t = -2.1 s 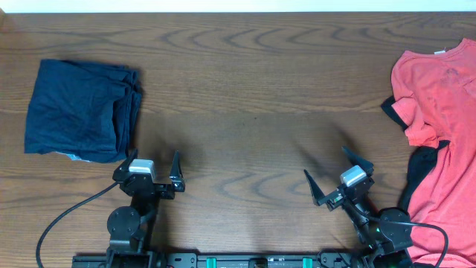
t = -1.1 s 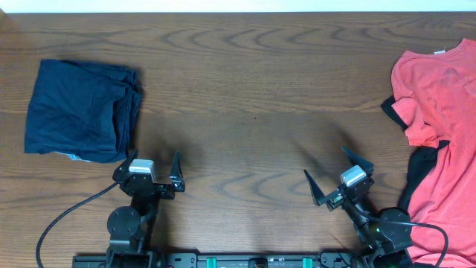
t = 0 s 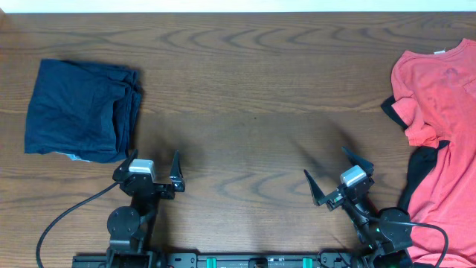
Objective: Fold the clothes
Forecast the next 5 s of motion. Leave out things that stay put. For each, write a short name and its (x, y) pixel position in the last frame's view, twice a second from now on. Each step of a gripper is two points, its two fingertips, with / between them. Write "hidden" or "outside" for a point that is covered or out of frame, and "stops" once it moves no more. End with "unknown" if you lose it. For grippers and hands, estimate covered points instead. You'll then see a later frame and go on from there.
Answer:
coral red t-shirt: (445, 145) (445, 145) (445, 145) (445, 145) (445, 145) (445, 145) (445, 145) (445, 145) (444, 145) (435, 144) (420, 141)
robot's left gripper: (137, 151)/(177, 155) (137, 151)/(177, 155) (140, 151)/(180, 156) (161, 151)/(197, 166) (156, 140)/(194, 145) (161, 126)/(198, 126) stops
robot's right gripper: (306, 171)/(341, 149) (306, 171)/(341, 149) (303, 174)/(337, 150) (305, 174)/(338, 150) (304, 138)/(339, 129) (322, 73)/(356, 76) (379, 63)/(407, 76) (388, 77)/(404, 86) (405, 74)/(405, 74) (420, 30)/(420, 30) (434, 20)/(434, 20)

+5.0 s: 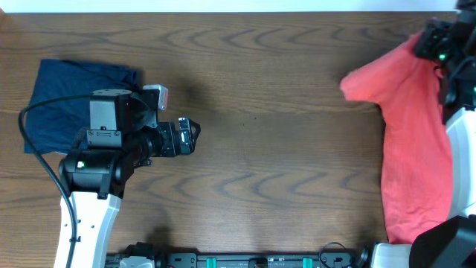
coral red t-shirt: (420, 141) (406, 153) (316, 156) (312, 152) (312, 152) (307, 149) (284, 141) (260, 134) stops
black garment: hidden (430, 156) (424, 153) (424, 153) (424, 153) (423, 152) (421, 150) (418, 149) (418, 149) (421, 153) (431, 172)
robot's left gripper: (164, 126)/(200, 127) (163, 121)/(200, 123) (142, 104)/(185, 108) (186, 111)/(222, 116) (213, 97)/(238, 102) (224, 99)/(229, 100) (153, 93)/(156, 92) (138, 78)/(160, 72) (189, 114)/(212, 114) (204, 135)/(226, 138) (203, 137)/(227, 141)
robot's right gripper: (434, 20)/(434, 20) (395, 9)/(395, 9) (234, 74)/(267, 49) (303, 52)/(342, 41) (310, 63)/(345, 55) (307, 66)/(342, 61) (309, 78)/(346, 76) (366, 80)/(388, 89) (394, 94)/(396, 95) (411, 112)/(411, 112) outside

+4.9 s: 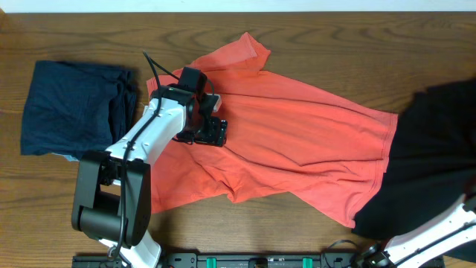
black garment: (431, 171) (432, 177) (432, 181) (432, 181) (432, 181) (432, 181) (432, 181) (432, 181) (432, 181) (435, 173) (451, 154)
robot's left gripper: (203, 138)/(227, 141) (202, 137)/(228, 141) (201, 131)/(228, 135) (191, 111)/(227, 120) (190, 116)/(225, 124) stops
robot's right gripper: outside outside (419, 103)/(423, 110) (376, 132)/(383, 138) (358, 182)/(362, 185) (365, 161)/(369, 165) (394, 189)/(395, 189) (457, 191)/(457, 191) (408, 164)/(417, 191) (407, 190)/(407, 192) outside

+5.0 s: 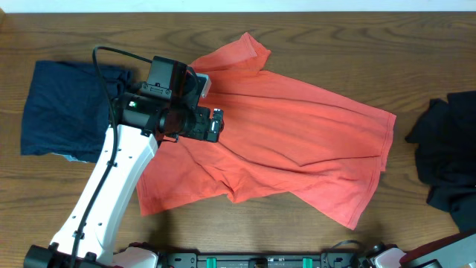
coral red t-shirt: (260, 134) (260, 134) (260, 134) (271, 129) (290, 120) (288, 121) (288, 121) (288, 121) (278, 121) stops
robot's left gripper: (189, 118)/(225, 126) (189, 118)/(225, 126) (190, 116)/(225, 124) (190, 116)/(225, 124) (190, 113)/(226, 121) (174, 134)/(211, 142) (151, 154)/(187, 151) (168, 148)/(183, 146) (158, 135)/(158, 135) stops
robot's right gripper: outside (421, 117)/(433, 135) (387, 115)/(402, 125) (397, 107)/(397, 107) (436, 22)/(448, 34) (418, 64)/(429, 79) (373, 93)/(387, 105) (363, 120)/(381, 129) (367, 174)/(384, 185) (354, 203)/(372, 217) (394, 194)/(394, 194)

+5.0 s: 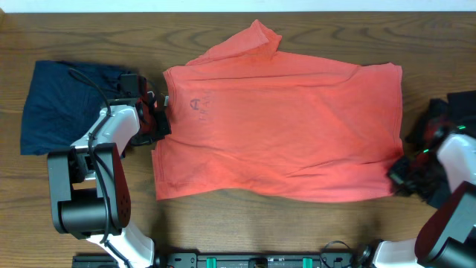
robot's left gripper: (160, 133)/(161, 132) (156, 142)/(171, 137) (158, 169)/(178, 162) (178, 196)/(178, 195) (181, 155)/(182, 155) (173, 129)/(191, 124) (152, 158)/(173, 154) (167, 166)/(168, 166) (147, 154)/(176, 149) (156, 155)/(168, 153) (170, 167)/(170, 167)
robot's right gripper: (394, 194)/(394, 194) (402, 177)/(422, 195) (389, 139)/(406, 156) (368, 125)/(387, 139) (369, 123)/(390, 137) stops

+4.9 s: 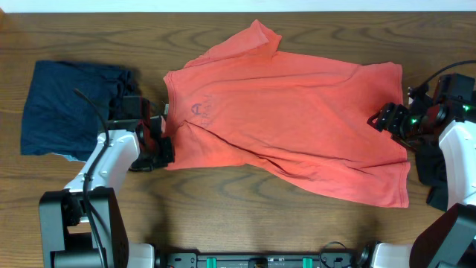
coral red t-shirt: (283, 115) (283, 115) (279, 122) (276, 126) (275, 127) (275, 127) (271, 127) (254, 127) stops
robot's left gripper: (167, 161)/(167, 161) (176, 160)/(177, 160) (174, 187)/(175, 187) (170, 202)/(172, 202) (161, 176)/(177, 170) (171, 128)/(171, 128) (173, 126)/(174, 126) (154, 116)/(156, 115) (163, 109)/(167, 108) (160, 119)/(170, 118) (160, 119)/(170, 118)
robot's right gripper: (370, 121)/(391, 135) (370, 120)/(391, 135) (369, 120)/(392, 135) (369, 119)/(392, 134) (370, 120)/(396, 136) (377, 129)/(390, 137) (378, 129)/(389, 135) (367, 129)/(384, 138) (372, 114)/(383, 121) (376, 80)/(392, 89) (384, 82)/(385, 82)

